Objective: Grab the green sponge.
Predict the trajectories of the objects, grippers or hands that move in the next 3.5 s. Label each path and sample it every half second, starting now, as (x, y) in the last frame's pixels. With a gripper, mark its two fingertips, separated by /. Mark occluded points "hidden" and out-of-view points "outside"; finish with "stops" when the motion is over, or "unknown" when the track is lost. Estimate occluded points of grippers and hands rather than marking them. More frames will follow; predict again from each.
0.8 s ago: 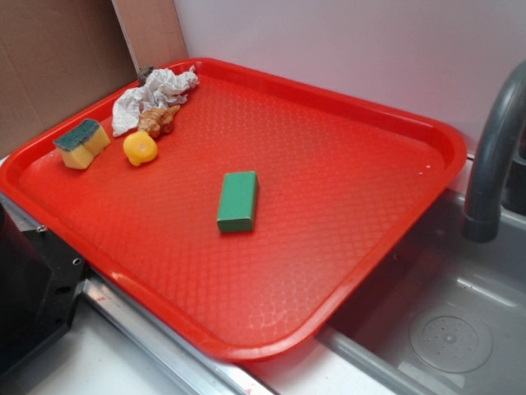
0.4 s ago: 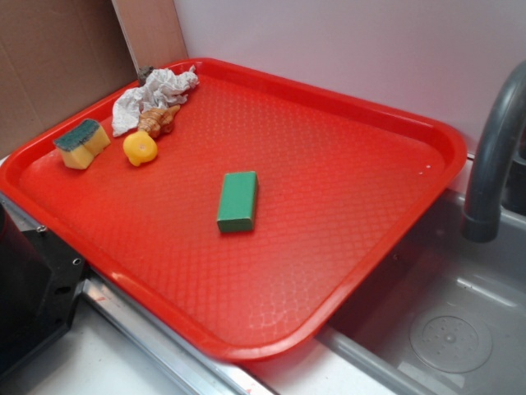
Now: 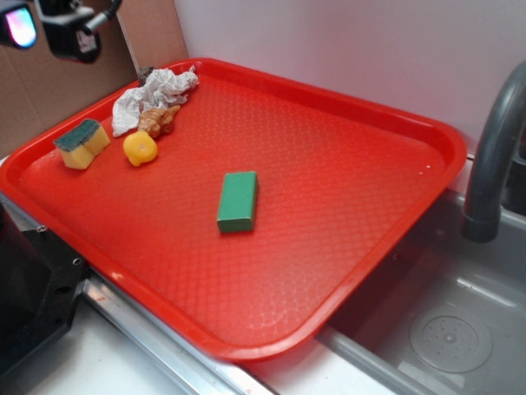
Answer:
yellow and green sponge: (82, 143) (84, 146) (91, 151) (112, 151) (120, 150) (109, 120) (86, 70) (67, 30)
yellow rubber duck: (141, 148) (141, 148) (159, 150) (162, 149) (167, 147) (170, 145) (172, 143) (173, 141)
robot's right gripper: (19, 46)/(74, 57) (25, 122)/(71, 128) (80, 128)/(120, 141) (64, 108)/(106, 123) (96, 145)/(135, 155) (120, 154)/(154, 164) (92, 121)/(114, 128) (93, 48)/(114, 55)

